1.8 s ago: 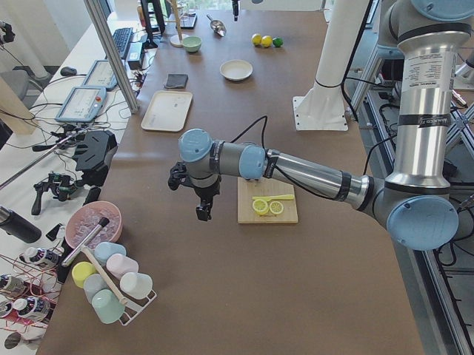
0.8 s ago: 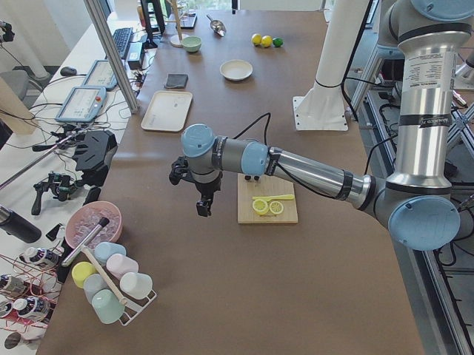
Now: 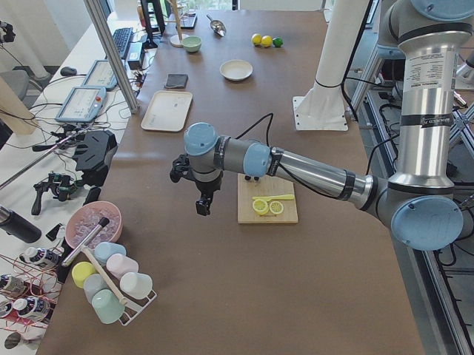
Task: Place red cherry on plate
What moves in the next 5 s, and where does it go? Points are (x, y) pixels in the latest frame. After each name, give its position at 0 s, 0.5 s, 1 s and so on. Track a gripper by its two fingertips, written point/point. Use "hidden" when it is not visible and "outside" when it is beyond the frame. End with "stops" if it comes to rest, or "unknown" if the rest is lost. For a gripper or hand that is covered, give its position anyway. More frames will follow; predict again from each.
cream round plate: (236, 70) (236, 70) (236, 70) (236, 70) (236, 70) (236, 70) (236, 70) (236, 73) (235, 76) (235, 80) (246, 101)
robot's left gripper: (207, 213)/(217, 191) (208, 213)/(218, 191) (208, 212)/(218, 190) (209, 213)/(219, 191) (209, 213)/(219, 191) (209, 213)/(218, 190) (209, 213)/(218, 191) (209, 214)/(218, 191) (209, 211)/(217, 189) (216, 195)/(220, 174) (229, 190)/(231, 171)
robot's right gripper: (234, 10)/(234, 5) (236, 10)/(236, 5) (236, 11)/(236, 6) (238, 12)/(237, 9) (238, 24)/(236, 21) (233, 50)/(230, 45) (233, 63)/(231, 58) (234, 65)/(232, 61) (233, 65)/(233, 64) (235, 73)/(234, 72) (246, 93)/(246, 93)

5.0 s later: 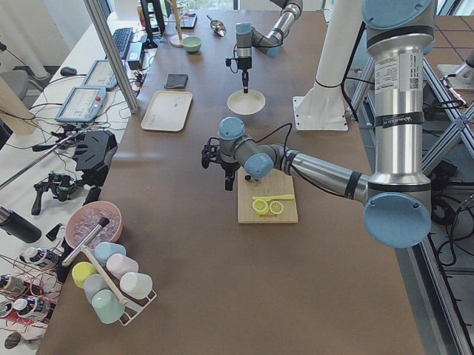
cream round plate: (246, 102) (248, 106) (250, 109) (253, 113) stops
pair of dark red cherries: (252, 177) (252, 177) (252, 177) (252, 177) (251, 174) (246, 143) (249, 119) (250, 113) stops
robot's left gripper: (229, 190)/(232, 171) (243, 185)/(245, 169) (253, 183)/(256, 168) (255, 182)/(257, 173) (255, 174)/(255, 171) (250, 146)/(250, 143) (251, 114)/(251, 112) (250, 109)/(250, 106) (242, 117)/(243, 104) (213, 136)/(218, 122) (191, 178)/(202, 162)
robot's right gripper: (246, 94)/(246, 94) (252, 102)/(252, 102) (251, 103)/(251, 102) (250, 102)/(251, 98) (249, 99)/(250, 95) (239, 89)/(241, 86) (233, 81)/(235, 78) (231, 78)/(232, 75) (229, 76)/(231, 72) (222, 60)/(222, 55) (221, 32)/(219, 26)

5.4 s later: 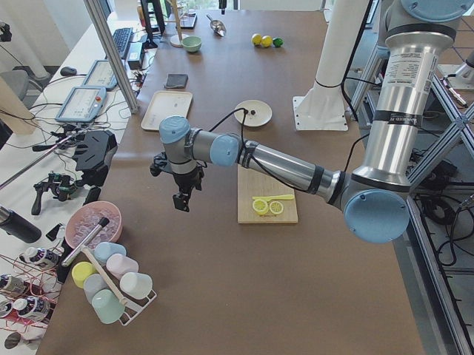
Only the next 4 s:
robot's left gripper: (187, 210)/(199, 191) (185, 217)/(197, 195) (196, 220)/(206, 197) (203, 227)/(211, 204) stops

